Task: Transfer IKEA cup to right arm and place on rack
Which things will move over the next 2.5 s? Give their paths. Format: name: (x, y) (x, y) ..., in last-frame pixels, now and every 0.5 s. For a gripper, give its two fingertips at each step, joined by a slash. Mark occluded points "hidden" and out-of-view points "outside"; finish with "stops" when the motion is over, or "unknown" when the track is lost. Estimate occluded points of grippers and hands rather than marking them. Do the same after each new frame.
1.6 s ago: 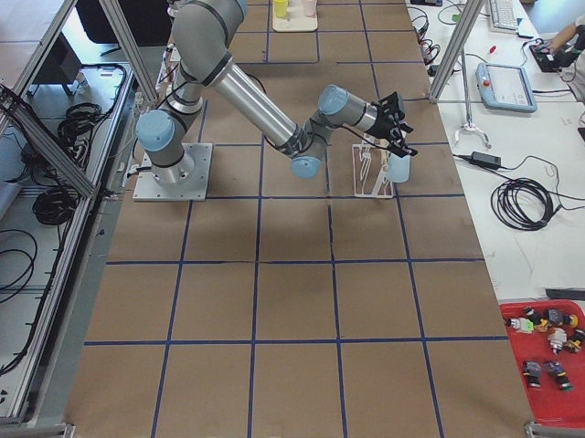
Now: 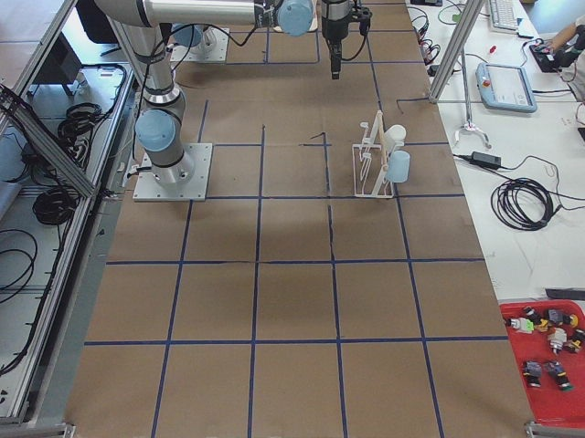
robot's right gripper: (333, 59)/(333, 77) (319, 53)/(319, 70) stops

